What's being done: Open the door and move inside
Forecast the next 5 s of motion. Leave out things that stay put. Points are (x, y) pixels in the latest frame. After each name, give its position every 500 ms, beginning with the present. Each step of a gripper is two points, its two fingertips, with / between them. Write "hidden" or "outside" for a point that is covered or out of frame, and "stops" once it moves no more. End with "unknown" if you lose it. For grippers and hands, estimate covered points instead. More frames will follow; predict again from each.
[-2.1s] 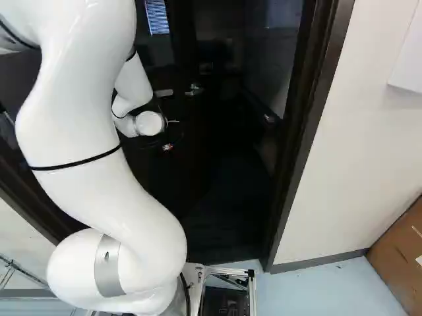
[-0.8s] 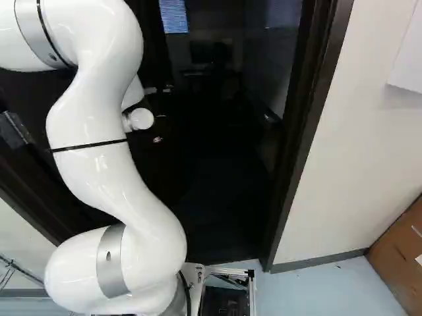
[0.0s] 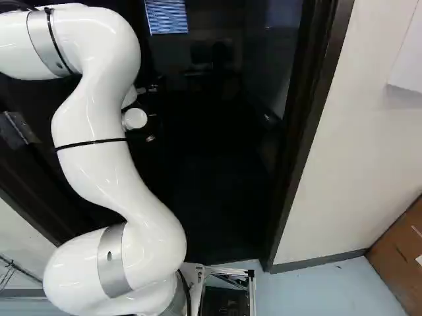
dark wooden door: (100, 101) (97, 101) (94, 100) (90, 100) (87, 100) (84, 99) (82, 99) stops
black robot gripper: (143, 106)/(158, 106) (139, 106)/(153, 106) (135, 106)/(149, 106) (131, 107)/(144, 107) (127, 107)/(140, 107) (125, 107)/(138, 107) (126, 107)/(139, 107) (128, 107)/(142, 107) (130, 108)/(146, 108) (132, 110)/(149, 110) (136, 113)/(154, 113)

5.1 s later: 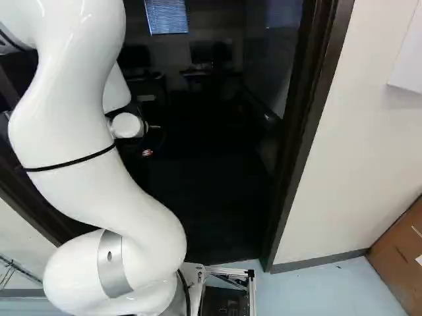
dark wooden door: (78, 99) (78, 99) (78, 99) (78, 99) (78, 99) (78, 99) (78, 99) (78, 99) (78, 99) (76, 103) (73, 107)
black robot gripper: (137, 113)/(156, 113) (143, 115)/(163, 115) (149, 118)/(170, 118) (155, 120)/(178, 120) (161, 123)/(184, 123) (168, 129)/(194, 129) (176, 136)/(204, 136) (178, 140)/(208, 140) stops

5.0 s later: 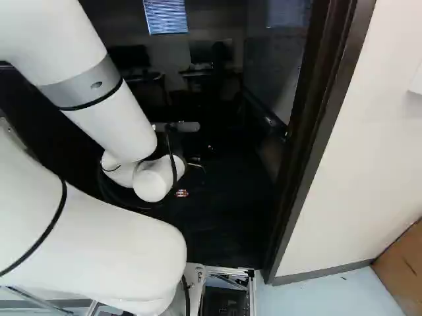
dark wooden door: (73, 107) (71, 117) (69, 130) (66, 144) (61, 157) (55, 171) (48, 185) (41, 200) (33, 219) (26, 242) (21, 266)

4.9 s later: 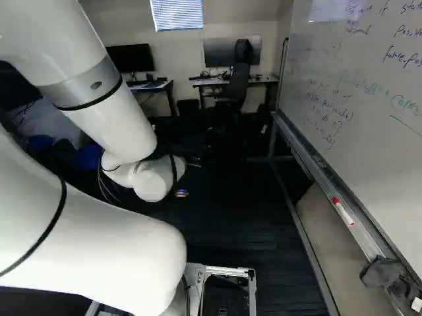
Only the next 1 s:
dark wooden door: (21, 263) (19, 280) (17, 294)

